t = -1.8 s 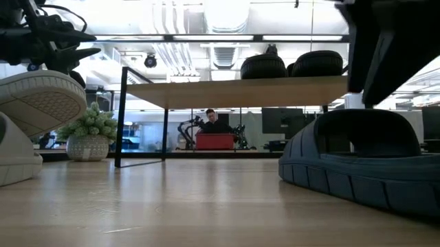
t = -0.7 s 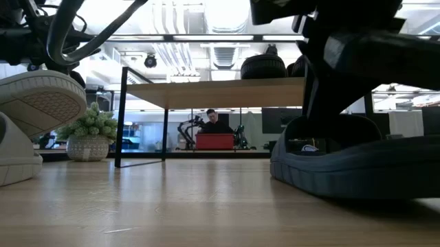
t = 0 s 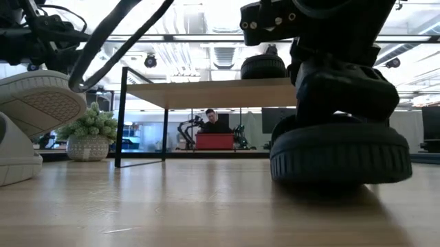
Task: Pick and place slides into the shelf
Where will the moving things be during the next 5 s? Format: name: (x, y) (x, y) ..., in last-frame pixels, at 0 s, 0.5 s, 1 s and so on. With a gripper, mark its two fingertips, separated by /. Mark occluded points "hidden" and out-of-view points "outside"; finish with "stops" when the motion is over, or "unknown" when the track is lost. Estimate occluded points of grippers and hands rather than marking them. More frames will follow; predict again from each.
dark blue slide: (339, 150) (303, 123) (188, 31) (183, 49) (179, 68) (178, 70) (177, 71) (177, 71) (177, 71) (162, 72) (161, 72)
robot's right gripper: (299, 133)/(299, 131) (284, 121)/(284, 121) (194, 1)/(194, 1) (169, 26)/(169, 26) (182, 70)/(182, 70) (173, 72)/(174, 72) (169, 70)/(177, 68) (192, 57)/(199, 56) (204, 82)/(205, 82) (184, 84)/(185, 85) (212, 56)/(213, 57)

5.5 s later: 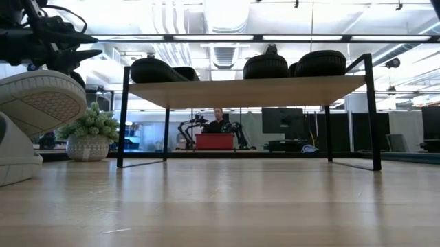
dark blue slide: hidden hidden hidden hidden hidden hidden hidden hidden hidden (205, 1) (208, 19)

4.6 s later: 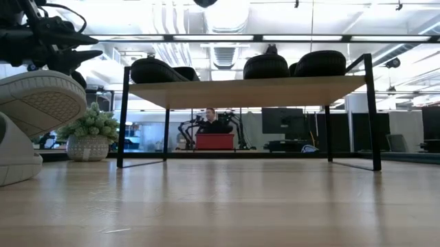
dark blue slide: (205, 1) (209, 23) (213, 45) (217, 67) (219, 62) (219, 58) (217, 58) (214, 62) (212, 64) stops
robot's right gripper: outside (215, 10)/(215, 10) (222, 76)/(223, 76) (218, 82)/(218, 82) (222, 73)/(229, 72) (219, 76)/(227, 74) (217, 77)/(224, 76) (211, 77)/(221, 78) (214, 69)/(227, 69) (227, 59)/(238, 62) (216, 2)/(226, 20)

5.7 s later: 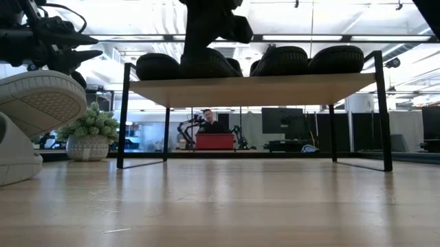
robot's left gripper: (101, 51)/(98, 43) (101, 51)/(99, 43) (101, 51)/(98, 43) (101, 51)/(98, 43) (104, 31)/(101, 24) (99, 3)/outside outside outside outside outside outside
robot's right gripper: (189, 51)/(189, 51) (202, 63)/(202, 63) (192, 3)/(192, 3) outside outside outside outside outside outside outside outside

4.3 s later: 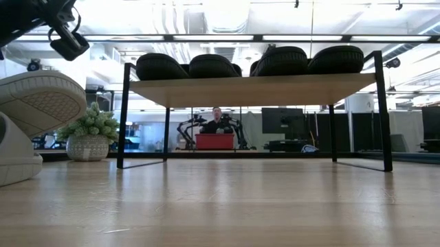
robot's left gripper: outside outside outside outside (110, 12)/(106, 4) (115, 15)/(112, 8) outside (107, 0)/outside (34, 14)/(34, 14) outside outside
robot's right gripper: outside outside outside outside outside outside/(330, 11) (344, 20)/(334, 36) (339, 27)/(332, 41) stops

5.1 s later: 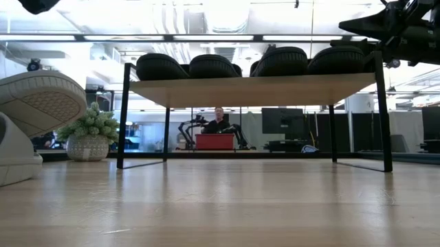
white slide: (33, 104) (33, 104) (33, 104) (34, 105) (35, 107) (42, 75) (88, 46) (172, 43) (240, 59) (256, 87) (292, 145)
robot's left gripper: outside outside outside outside outside outside outside outside (244, 42)/(244, 42) (269, 58)/(276, 60) (269, 56)/(280, 57)

